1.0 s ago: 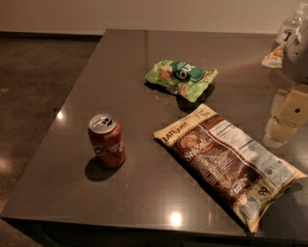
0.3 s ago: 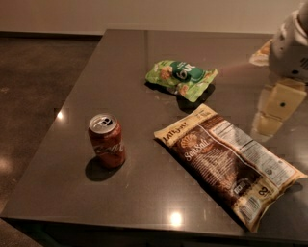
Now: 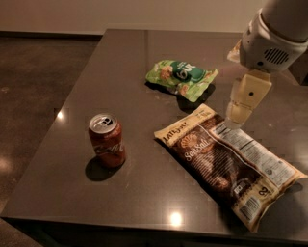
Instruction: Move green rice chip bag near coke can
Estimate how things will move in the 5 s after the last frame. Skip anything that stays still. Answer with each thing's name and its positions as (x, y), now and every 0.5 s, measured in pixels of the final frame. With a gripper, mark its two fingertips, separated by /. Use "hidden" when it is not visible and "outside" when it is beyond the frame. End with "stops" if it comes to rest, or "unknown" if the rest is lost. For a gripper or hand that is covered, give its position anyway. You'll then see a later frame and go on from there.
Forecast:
green rice chip bag: (181, 79) (181, 79) (181, 79) (181, 79) (181, 79) (181, 79) (181, 79) (180, 80) (174, 83) (155, 91) (136, 102)
robot gripper: (232, 125)/(229, 58) (207, 115)/(216, 56) (193, 107)/(206, 55) (184, 100)/(198, 55) (176, 93)/(190, 55) (173, 92)/(185, 59) (172, 91)/(181, 64) (175, 85)/(179, 72) (173, 83)/(175, 75) (157, 89)/(159, 82) (140, 98)/(141, 91)

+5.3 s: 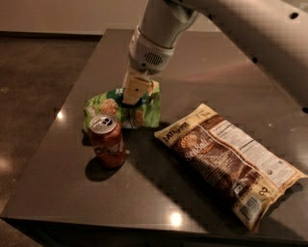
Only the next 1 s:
green rice chip bag: (124, 109) (119, 117) (127, 120)
robot gripper: (129, 105)/(129, 96) (122, 111)/(119, 97) (120, 114)/(116, 93)

